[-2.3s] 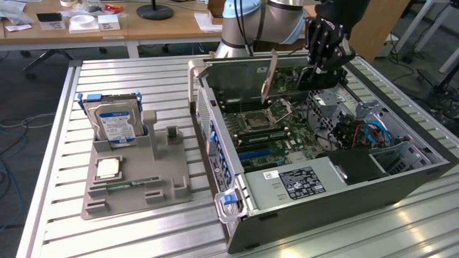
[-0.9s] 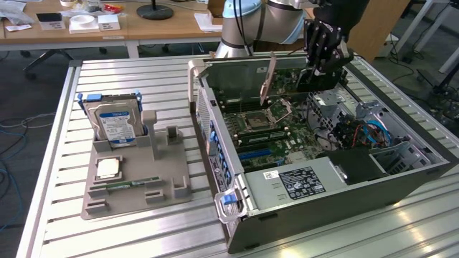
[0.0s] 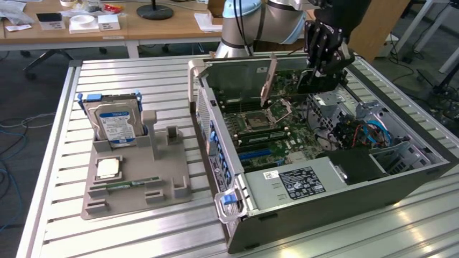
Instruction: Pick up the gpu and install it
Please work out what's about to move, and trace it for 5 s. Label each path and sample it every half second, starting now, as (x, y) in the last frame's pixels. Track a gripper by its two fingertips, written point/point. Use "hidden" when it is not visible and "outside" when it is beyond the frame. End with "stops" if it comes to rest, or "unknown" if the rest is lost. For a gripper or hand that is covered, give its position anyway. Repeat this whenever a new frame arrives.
graphics card with metal bracket: (301, 81) (300, 82) (300, 82) (299, 83) (299, 84) (299, 85) (298, 86) (298, 87) (298, 89) stops
gripper: (309, 78)/(312, 83) (308, 79)/(312, 84) (308, 80)/(311, 85) (308, 80)/(311, 85) (308, 80)/(311, 85) (307, 81)/(311, 87) (306, 84)/(309, 89) (306, 85)/(309, 90) stops

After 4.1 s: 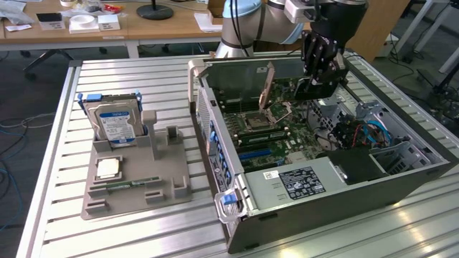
graphics card with metal bracket: (298, 89) (298, 90) (298, 92) (298, 93) (296, 94) (295, 95) (294, 96) (293, 97) (292, 99) (290, 102) (288, 104)
gripper: (306, 85)/(309, 90) (306, 86)/(309, 91) (307, 88)/(311, 94) (307, 89)/(310, 95) (304, 90)/(308, 95) (302, 92)/(306, 97) (302, 93)/(305, 99) (301, 93)/(305, 99) (301, 95)/(304, 101) (298, 98)/(301, 104) (297, 100)/(300, 106)

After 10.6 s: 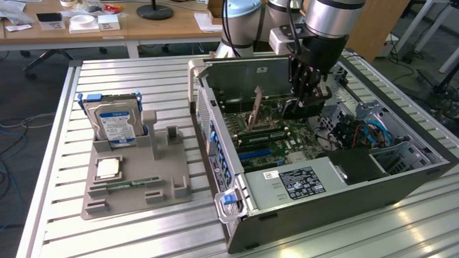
graphics card with metal bracket: (284, 109) (283, 112) (282, 113) (282, 114) (281, 115) (281, 117) (280, 118) stops
gripper: (293, 105)/(297, 111) (292, 107)/(296, 113) (291, 110)/(294, 115) (291, 110)/(294, 116) (291, 110)/(294, 116) (291, 111)/(294, 117) (290, 113)/(293, 119) (289, 115)/(292, 120) stops

